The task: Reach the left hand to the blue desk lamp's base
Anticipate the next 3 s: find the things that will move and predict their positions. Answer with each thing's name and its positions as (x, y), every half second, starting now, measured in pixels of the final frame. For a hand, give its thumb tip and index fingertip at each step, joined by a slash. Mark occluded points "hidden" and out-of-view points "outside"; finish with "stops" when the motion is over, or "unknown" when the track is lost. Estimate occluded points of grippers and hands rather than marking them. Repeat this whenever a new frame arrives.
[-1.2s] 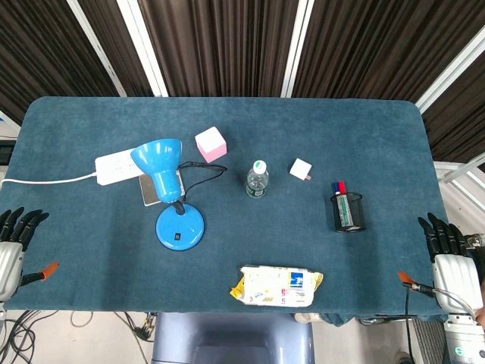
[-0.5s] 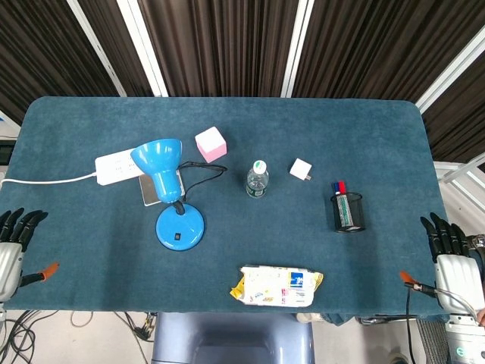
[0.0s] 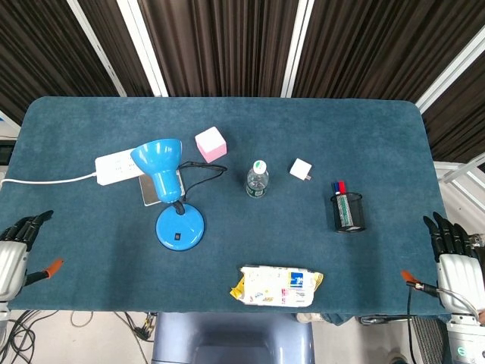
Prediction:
left robot hand: (62, 259)/(52, 212) (108, 253)/(122, 229) (151, 251)/(168, 233) (159, 251)/(176, 234) stops

